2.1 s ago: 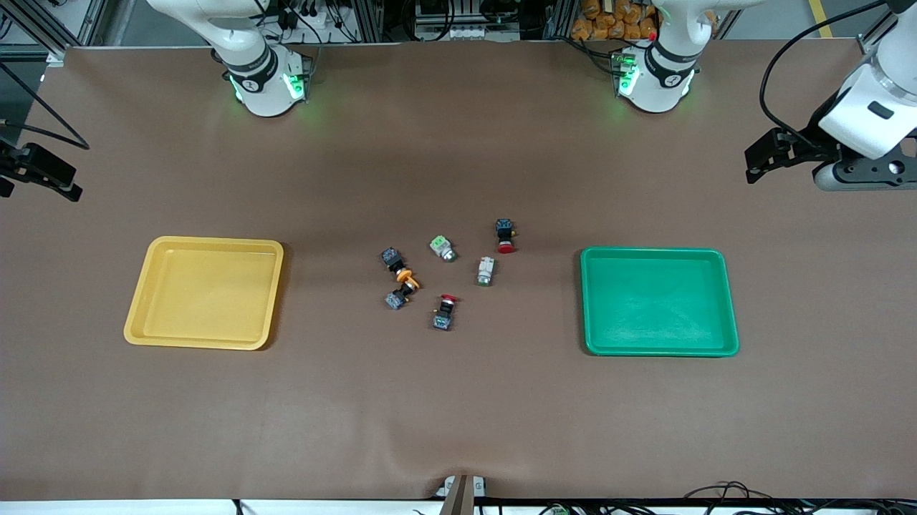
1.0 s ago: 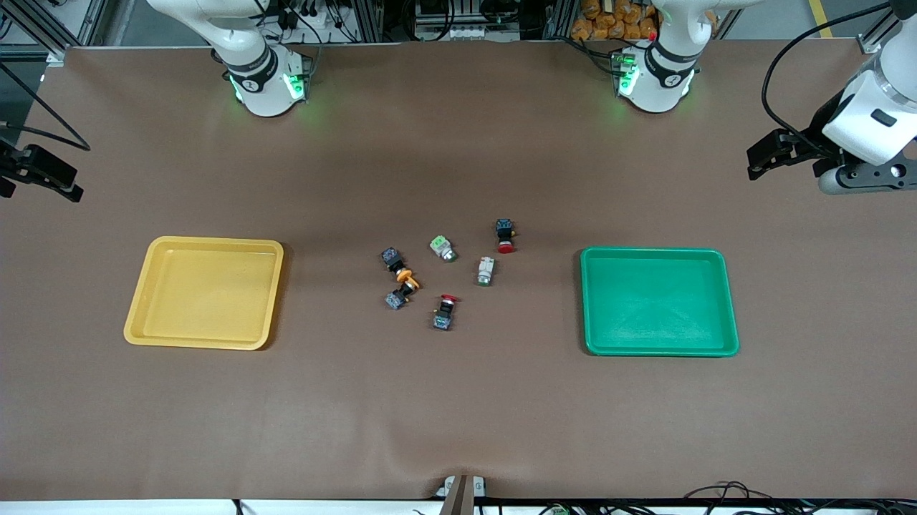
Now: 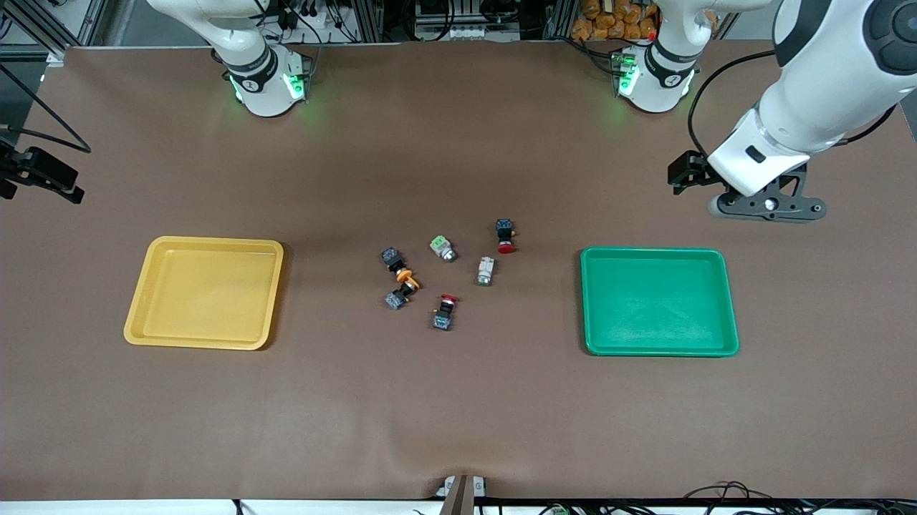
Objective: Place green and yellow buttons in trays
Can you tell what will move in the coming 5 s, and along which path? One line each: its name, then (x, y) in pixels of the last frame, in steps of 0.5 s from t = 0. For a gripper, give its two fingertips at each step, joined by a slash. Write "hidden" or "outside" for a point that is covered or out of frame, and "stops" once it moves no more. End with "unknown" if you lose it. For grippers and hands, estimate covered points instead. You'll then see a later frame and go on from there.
robot's left gripper: (677, 192)/(733, 195) (643, 210)/(697, 217) (547, 221)/(593, 234) (489, 233)/(530, 241) (468, 248)/(507, 255) (467, 257)/(503, 263) (467, 261)/(499, 265) (469, 263)/(498, 267) (476, 267)/(488, 269) (478, 284)/(492, 287) (533, 304)/(548, 304)
robot's right gripper: (17, 194)/(80, 198) (18, 195)/(80, 199) (28, 203)/(89, 207) (78, 238)/(132, 241) (107, 247)/(159, 251) (173, 261)/(219, 271) (238, 275)/(276, 295) (305, 286)/(337, 311) (344, 291)/(371, 318) (374, 290)/(400, 316) (386, 292)/(406, 312)

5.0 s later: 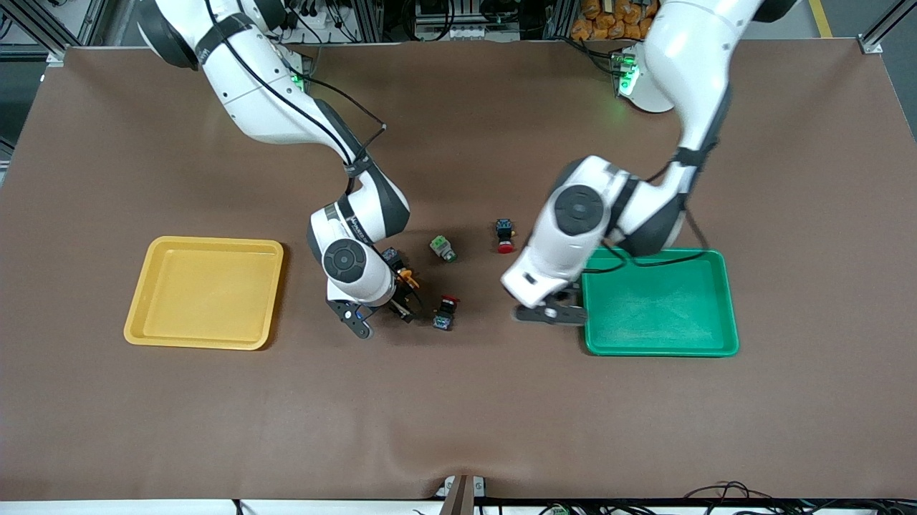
yellow-capped black button: (401, 295) (397, 295) (367, 297) (285, 295) (207, 296) (172, 302) (178, 303) hidden hidden hidden (186, 305)
robot's left gripper: (527, 302)/(542, 303) (602, 312)/(617, 310) (661, 310)/(675, 307) (670, 308)/(688, 304) (622, 301)/(661, 294) (506, 265)/(545, 254) (444, 253)/(476, 234) (426, 247)/(455, 226) (428, 253)/(456, 233) (436, 250)/(449, 241) (444, 257)/(458, 248)
robot's right gripper: (384, 292)/(406, 313) (393, 299)/(404, 310) (359, 299)/(370, 312) (279, 300)/(293, 310) (198, 302)/(215, 308) (164, 306)/(180, 309) (169, 308)/(190, 312) (169, 305)/(205, 313) (200, 295)/(236, 308) (246, 288)/(280, 306) (289, 283)/(326, 297)

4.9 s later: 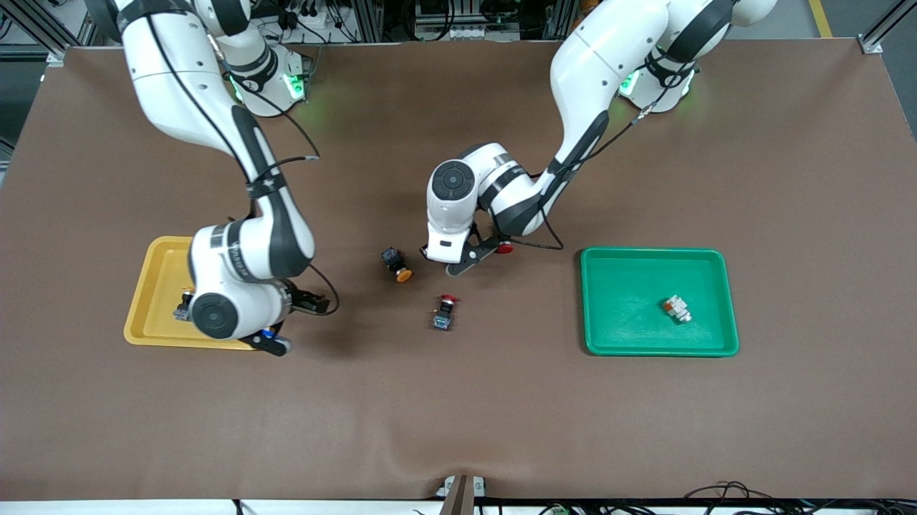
yellow-capped black button: (397, 265) (397, 265) (397, 265) (397, 265) (397, 265) (398, 266) (390, 270) (342, 276) (276, 283) (234, 283) (229, 287)
robot's left gripper: (440, 256)/(453, 247) (498, 279)/(515, 271) (588, 309)/(606, 303) (621, 309)/(638, 305) (631, 312)/(648, 307) (639, 324)/(677, 316) (670, 318)/(715, 308) (695, 294)/(745, 282) (713, 270)/(769, 262) (724, 241)/(784, 236) (720, 212)/(778, 211)
robot's right gripper: (283, 283)/(320, 297) (318, 280)/(356, 287) (351, 277)/(389, 278) (372, 270)/(409, 269) (378, 267)/(414, 264) (389, 266)/(410, 265) (388, 268)/(403, 267) (331, 273)/(347, 275) (266, 282)/(281, 284) (217, 284)/(232, 286) (212, 285)/(241, 293)

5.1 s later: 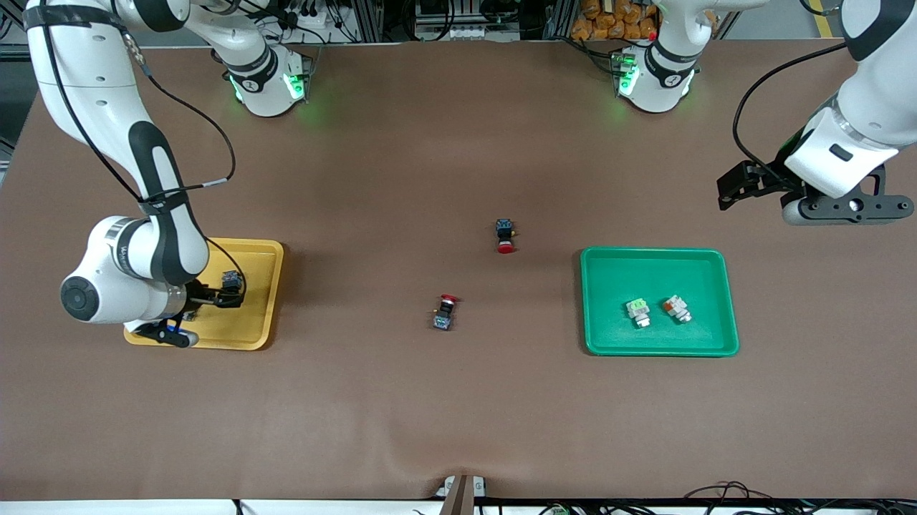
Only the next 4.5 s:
robot's left gripper: (723, 208)/(779, 207) (729, 193)/(786, 191) (736, 186)/(794, 184) (739, 178)/(797, 176) (751, 177)/(809, 174) (758, 176)/(817, 174) (757, 173)/(816, 171) (757, 173)/(816, 171) stops
robot's right gripper: (207, 288)/(240, 297) (180, 313)/(217, 321) (137, 313)/(179, 320) (98, 302)/(145, 304) (59, 286)/(107, 288) (37, 234)/(81, 246) (47, 197)/(94, 211) (45, 185)/(96, 197) (41, 188)/(92, 200) (36, 191)/(87, 203)

